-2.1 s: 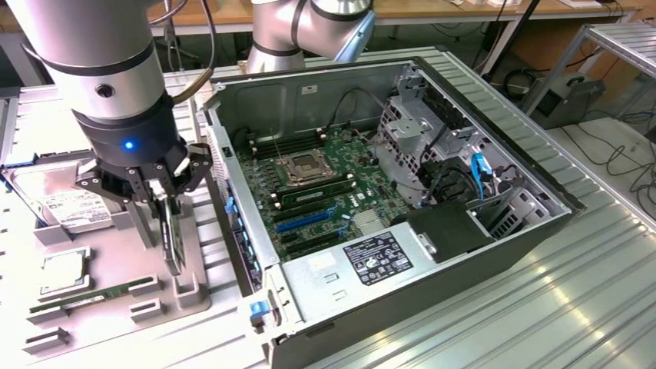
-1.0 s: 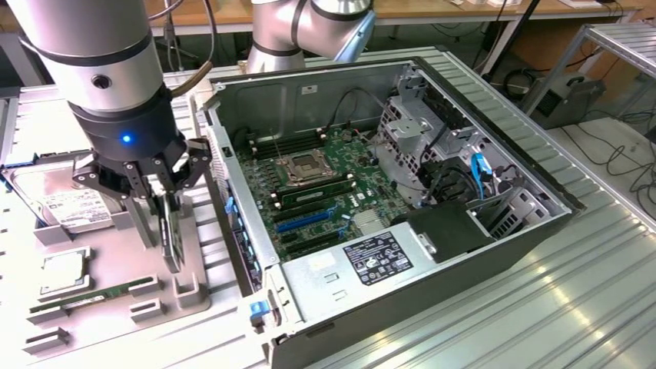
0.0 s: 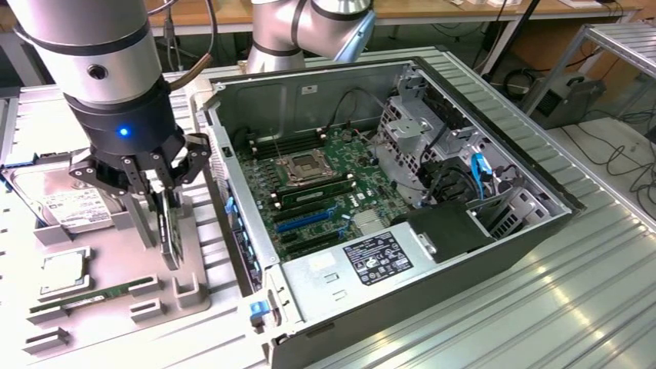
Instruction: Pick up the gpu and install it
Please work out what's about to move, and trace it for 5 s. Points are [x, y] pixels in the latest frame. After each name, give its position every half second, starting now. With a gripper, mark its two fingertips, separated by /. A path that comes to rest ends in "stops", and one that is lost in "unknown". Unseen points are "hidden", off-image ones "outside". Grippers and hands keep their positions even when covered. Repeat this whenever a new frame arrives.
graphics card: [168, 221] [167, 220] [167, 219] [166, 217] [165, 215] [164, 214] [164, 212] [163, 210] stops
gripper: [173, 202]/[158, 205] [172, 201]/[157, 203] [171, 199]/[156, 202] [171, 197]/[156, 200] [170, 196]/[155, 199] [170, 194]/[154, 197] [169, 193]/[154, 196] [169, 191]/[153, 194] stops

